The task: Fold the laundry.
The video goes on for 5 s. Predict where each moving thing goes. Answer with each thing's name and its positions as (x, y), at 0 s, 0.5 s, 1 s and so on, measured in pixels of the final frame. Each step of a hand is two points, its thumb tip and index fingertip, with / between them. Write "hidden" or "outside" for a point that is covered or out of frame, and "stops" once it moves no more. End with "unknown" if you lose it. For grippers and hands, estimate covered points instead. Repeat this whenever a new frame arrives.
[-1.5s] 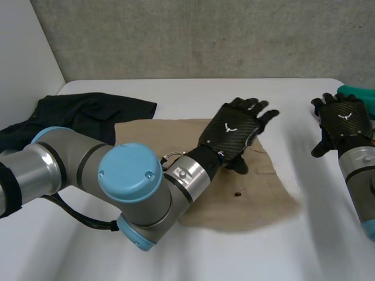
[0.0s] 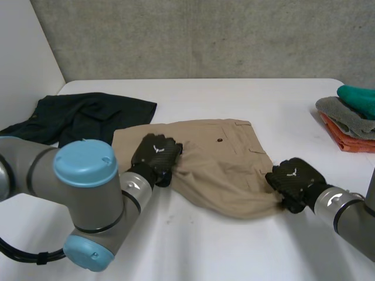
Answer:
tan shorts: (202, 164) (199, 161) (196, 158) (193, 155) (193, 155) (189, 144) (187, 141) (192, 145) (209, 171) (223, 167) (224, 148)
left robot hand: (168, 180)/(180, 151) (155, 143)/(164, 104) (142, 107)/(149, 57) (129, 71)/(134, 10) (148, 244)/(166, 204) (137, 206)/(148, 170) (137, 187)/(147, 158) (129, 186)/(139, 161) (133, 209)/(147, 186) (155, 154)/(167, 133) (167, 111)/(176, 89)
right robot hand: (282, 203)/(269, 180) (278, 167)/(267, 133) (273, 130)/(265, 86) (269, 94)/(264, 39) (284, 191)/(270, 172) (277, 185)/(257, 157) (266, 170)/(249, 144) (267, 166)/(255, 149) (296, 194)/(281, 177) (302, 169)/(289, 150) (294, 126)/(286, 103)

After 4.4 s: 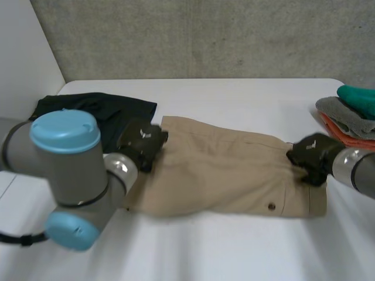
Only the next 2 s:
tan shorts: (223, 172) (224, 147) (223, 150) (229, 153) (234, 155)
left robot hand: (152, 164)/(164, 141) (169, 114)/(176, 98) (158, 99)/(173, 49) (162, 133)/(178, 79) (166, 160)/(183, 103)
right robot hand: (305, 179)/(290, 159) (292, 130)/(283, 114) (302, 108)/(296, 59) (313, 141)/(307, 110) (322, 168)/(316, 151)

